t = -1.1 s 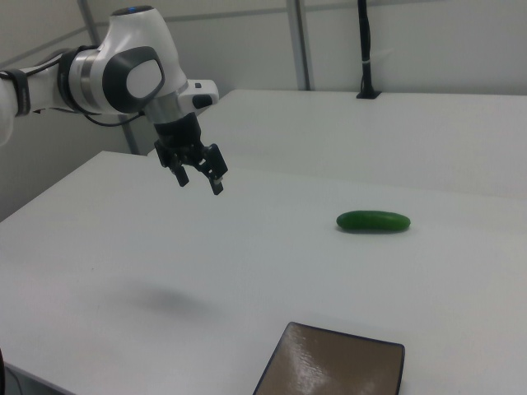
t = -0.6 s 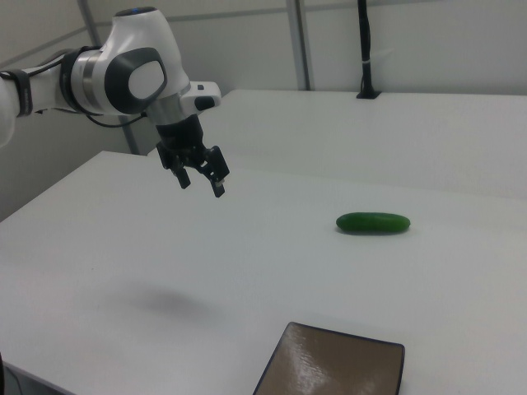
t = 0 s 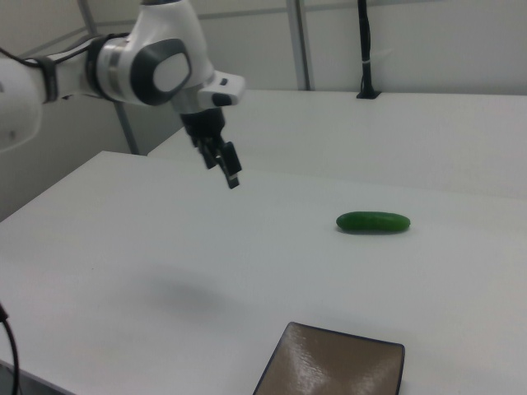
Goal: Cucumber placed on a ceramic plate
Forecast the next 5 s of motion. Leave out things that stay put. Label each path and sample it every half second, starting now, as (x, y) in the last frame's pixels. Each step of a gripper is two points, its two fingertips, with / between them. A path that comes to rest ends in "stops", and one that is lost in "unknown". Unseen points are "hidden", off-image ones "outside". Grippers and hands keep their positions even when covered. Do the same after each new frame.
green cucumber: (373, 221) (373, 223) (373, 224) (373, 225) (373, 225) (373, 223) (369, 220) (343, 226) (317, 231) (303, 253) (304, 297)
gripper: (234, 186)/(213, 169) (281, 190)/(275, 165) (318, 196)/(319, 166) (341, 219)/(345, 189) (351, 234)/(354, 204) (356, 240)/(357, 216) (359, 229)/(358, 214) (359, 200)/(357, 185) (320, 220)/(313, 208) (273, 283)/(260, 271) (297, 334)/(279, 321)

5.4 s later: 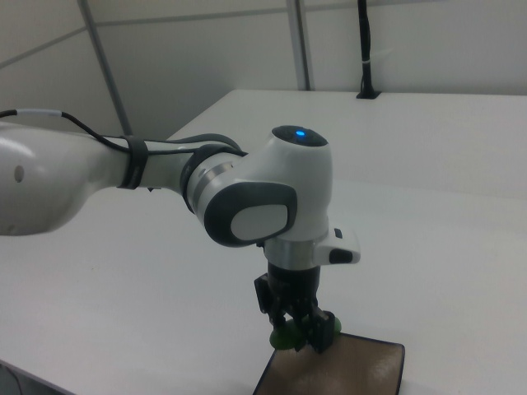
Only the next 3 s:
green cucumber: (306, 332) (312, 349) (319, 366) (324, 375) stops
gripper: (302, 353)/(282, 338) (309, 367)/(274, 341) (317, 350)/(280, 324) (305, 233)/(275, 207) (252, 191)/(220, 178) (227, 186)/(194, 176) (219, 185)/(187, 176)

